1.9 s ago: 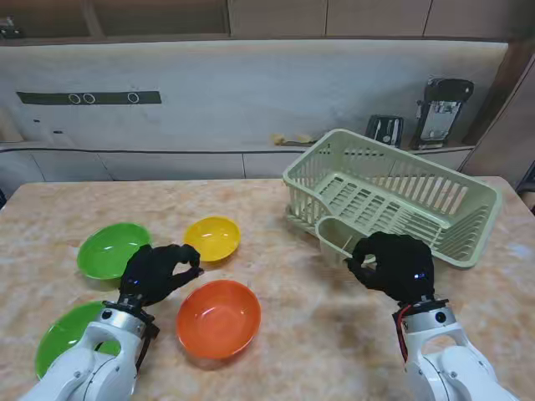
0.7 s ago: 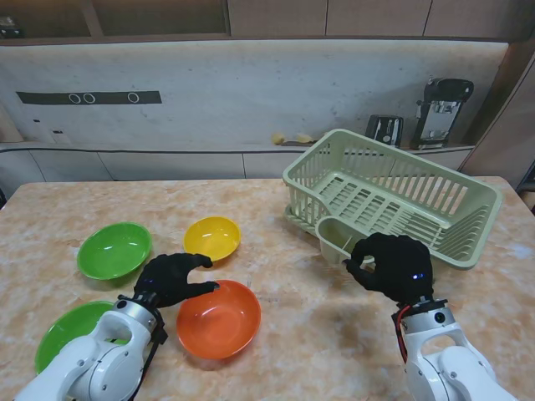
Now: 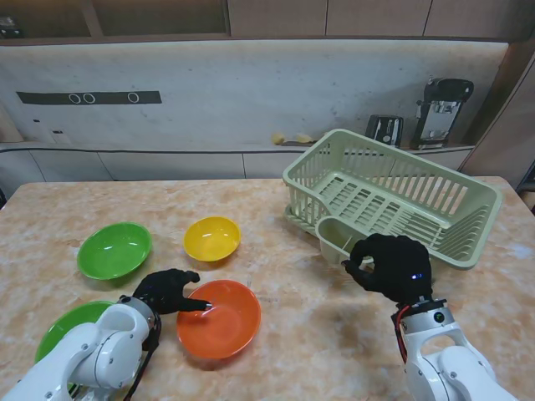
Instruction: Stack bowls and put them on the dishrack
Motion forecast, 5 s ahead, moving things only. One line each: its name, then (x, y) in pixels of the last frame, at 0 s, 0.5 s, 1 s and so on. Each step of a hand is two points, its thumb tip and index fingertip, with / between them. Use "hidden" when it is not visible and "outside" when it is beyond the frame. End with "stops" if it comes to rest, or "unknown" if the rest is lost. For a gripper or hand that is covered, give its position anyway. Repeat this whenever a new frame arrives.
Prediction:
orange bowl: (218, 319) (218, 319) (213, 317) (218, 313) (242, 311) (267, 312) (274, 319) (269, 324) stops
left hand: (210, 306)/(198, 279) (208, 308)/(197, 285) (200, 297)/(204, 278) (205, 286)/(211, 269) (226, 284)/(232, 266) (251, 287)/(255, 269) (259, 293)/(264, 277) (258, 295)/(263, 277) (257, 291)/(259, 271) (257, 288)/(254, 265) (201, 285)/(198, 259)

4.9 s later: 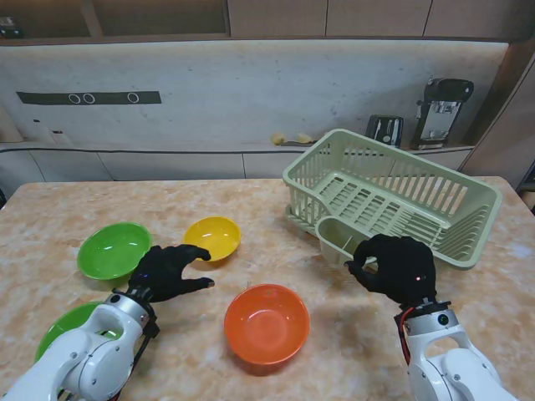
green bowl: (83, 345) (83, 345) (83, 345) (83, 345) (83, 345) (81, 340) (84, 332) (98, 323) (110, 320) (130, 309) (180, 291)
left hand: (212, 283)/(209, 257) (158, 291)/(152, 265) (112, 310)/(111, 282) (93, 323)/(87, 289) (88, 324)/(79, 292) (87, 320)/(81, 294) (82, 315)/(83, 289) (85, 306)/(87, 282) (93, 297)/(95, 277) (114, 280)/(115, 263) (163, 261)/(164, 244)

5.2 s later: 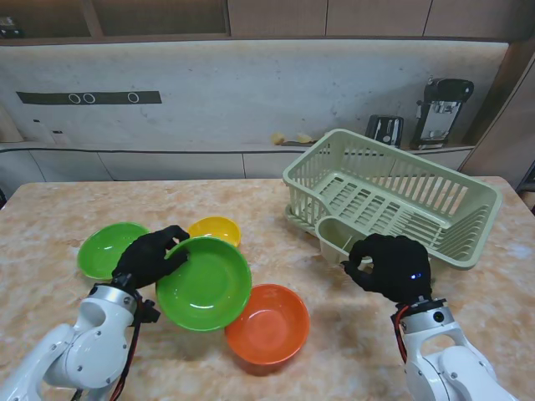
green bowl: (203, 284) (245, 302) (264, 315) (268, 320) (269, 321) (261, 327) (257, 330) stops
left hand: (186, 254)/(188, 237) (230, 272)/(233, 256) (252, 285)/(255, 267) (258, 289)/(261, 272) (264, 290)/(266, 273) (266, 287)/(266, 272) (252, 278)/(251, 264) (214, 261)/(213, 245) (174, 250)/(171, 232) (143, 243)/(139, 224) (117, 249)/(112, 230)

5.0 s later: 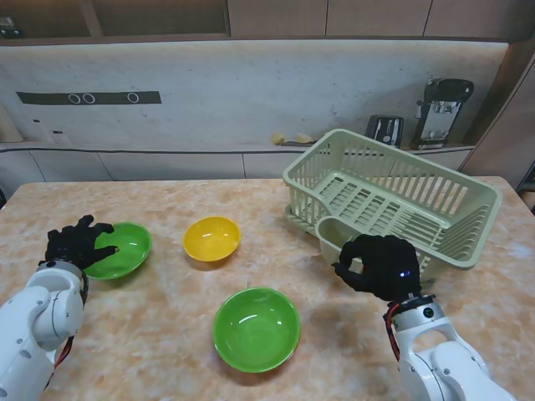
green bowl: (114, 251) (114, 251) (114, 251) (116, 253) (114, 255) (110, 256) (118, 244) (144, 243) (191, 263) (238, 288) (256, 310)
left hand: (117, 249)/(112, 230) (109, 257)/(105, 240) (111, 264)/(109, 248) (102, 265)/(107, 257) (93, 259)/(98, 251) (84, 251)/(89, 242) (89, 239)/(93, 231) (114, 231)/(119, 228) (166, 242)/(170, 240) (218, 262)/(222, 259) (240, 280)/(244, 278)

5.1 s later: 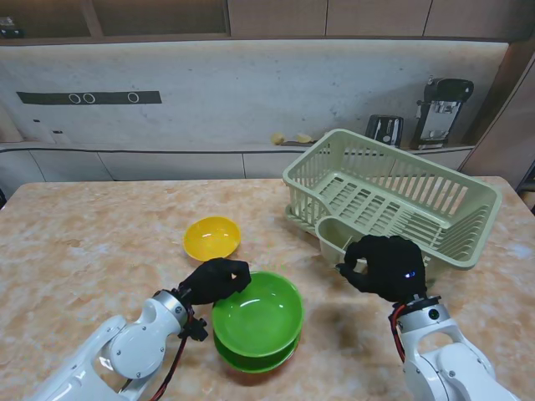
green bowl: (257, 314) (257, 327) stops
small yellow bowl: (211, 239) (211, 239) (211, 239) (211, 239) (211, 239) (211, 239) (211, 239) (208, 239) (196, 240) (197, 233) (211, 252)
left hand: (242, 283)/(247, 282) (247, 292)/(250, 297) (256, 303)/(261, 292) (247, 288)/(251, 275) (227, 264)/(225, 246) (206, 243)/(195, 219) (201, 239)/(185, 217) (195, 235)/(181, 216) (183, 231)/(180, 213) (181, 220)/(180, 205) (195, 234)/(195, 220)

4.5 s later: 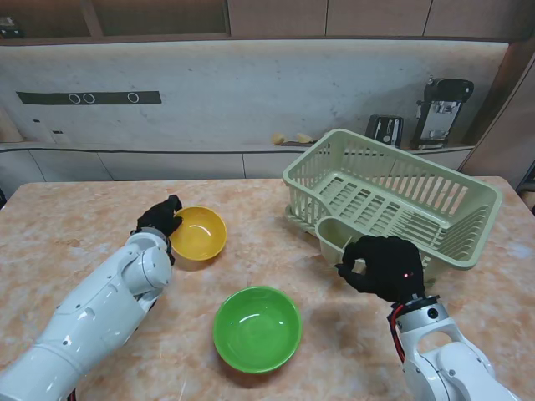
small yellow bowl: (197, 233) (211, 253) (225, 272) (245, 301) (256, 317) (256, 324) stops
left hand: (181, 220)/(180, 205) (196, 235)/(196, 220) (211, 250)/(212, 236) (233, 275)/(236, 261) (251, 290)/(253, 276) (258, 296)/(260, 280) (257, 286)/(258, 272) (247, 270)/(245, 256) (229, 257)/(223, 244) stops
right hand: (335, 267)/(345, 265) (336, 267)/(346, 265) (336, 267)/(346, 265) (336, 266)/(346, 265) (336, 266)/(347, 264) (337, 267)/(348, 264) (335, 267)/(346, 264) (322, 273)/(331, 268) (294, 295)/(296, 280) (274, 314)/(275, 280) (266, 319)/(272, 284)

